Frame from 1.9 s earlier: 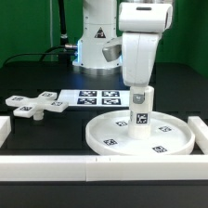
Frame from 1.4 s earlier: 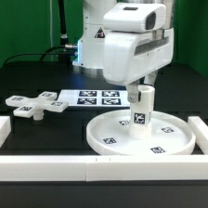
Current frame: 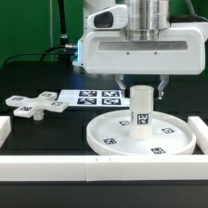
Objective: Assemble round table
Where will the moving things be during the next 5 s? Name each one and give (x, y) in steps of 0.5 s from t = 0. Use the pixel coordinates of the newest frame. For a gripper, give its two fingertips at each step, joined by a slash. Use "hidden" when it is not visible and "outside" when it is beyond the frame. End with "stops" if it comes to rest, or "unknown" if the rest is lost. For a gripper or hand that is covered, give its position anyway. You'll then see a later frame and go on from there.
gripper: (130, 98)/(154, 99) (132, 97)/(152, 100) (136, 96)/(151, 101) (133, 96)/(159, 101) (128, 98)/(165, 99) (129, 100)/(165, 97) (130, 103)/(158, 96) (135, 102)/(151, 97) (133, 101)/(153, 97) (130, 100)/(154, 99) (128, 98)/(157, 98)

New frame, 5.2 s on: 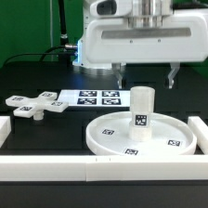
gripper: (126, 83)/(162, 83) (113, 67)/(150, 65) (85, 70)/(121, 67) (66, 75)/(102, 72) (34, 79)/(67, 75) (30, 81)/(63, 77) (21, 92)/(53, 87) (21, 97)/(52, 91) (20, 102)/(51, 96) (19, 104)/(50, 98) (19, 105)/(50, 99)

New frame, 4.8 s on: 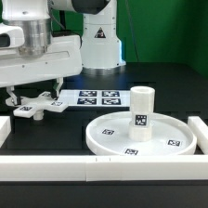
white cross-shaped table base: (37, 105) (37, 105) (37, 105) (37, 104) (51, 95) (81, 76) (104, 67) (128, 64) (137, 66) (141, 68) (142, 71)
gripper: (19, 104)/(49, 99) (20, 106)/(50, 100) (21, 109)/(51, 102) (25, 108)/(46, 104) (32, 101)/(53, 97) (79, 71)/(102, 67) (81, 71)/(104, 66) (115, 67)/(139, 62) (118, 67)/(141, 64) (128, 70)/(149, 66) (131, 73)/(151, 69)

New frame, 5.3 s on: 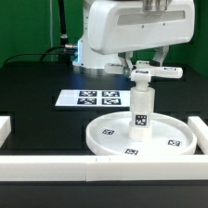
white cross-shaped table base: (143, 73) (144, 78) (141, 82) (141, 82) (141, 82) (144, 82) (143, 82) (144, 83) (144, 84) stops
gripper: (132, 76)/(152, 72) (133, 81)/(152, 76) (131, 86)/(150, 81) (131, 86)/(150, 81) (131, 86)/(151, 81) (130, 85)/(155, 83) (131, 84)/(157, 84) (135, 83)/(154, 87) (139, 83)/(151, 88) (144, 83)/(143, 89) (147, 82)/(141, 89)

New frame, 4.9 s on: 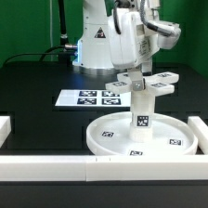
gripper: (147, 83)/(141, 90) (150, 60)/(144, 64) (147, 65)/(162, 69) (143, 68)/(173, 69) (137, 70)/(175, 67) (136, 73)/(174, 67) (138, 75)/(167, 67) (140, 78)/(158, 69) (142, 83)/(149, 72) (138, 90)/(146, 78) (138, 90)/(144, 81)

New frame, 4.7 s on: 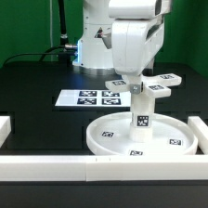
gripper: (137, 92)/(146, 80) (138, 90)/(144, 82) (135, 90)/(147, 82) (131, 89)/(152, 84) (130, 88)/(155, 86) (133, 88)/(158, 89) (135, 88)/(156, 90) (140, 88)/(148, 93) (144, 87)/(143, 93) (147, 63)/(150, 67) (139, 65)/(162, 67)

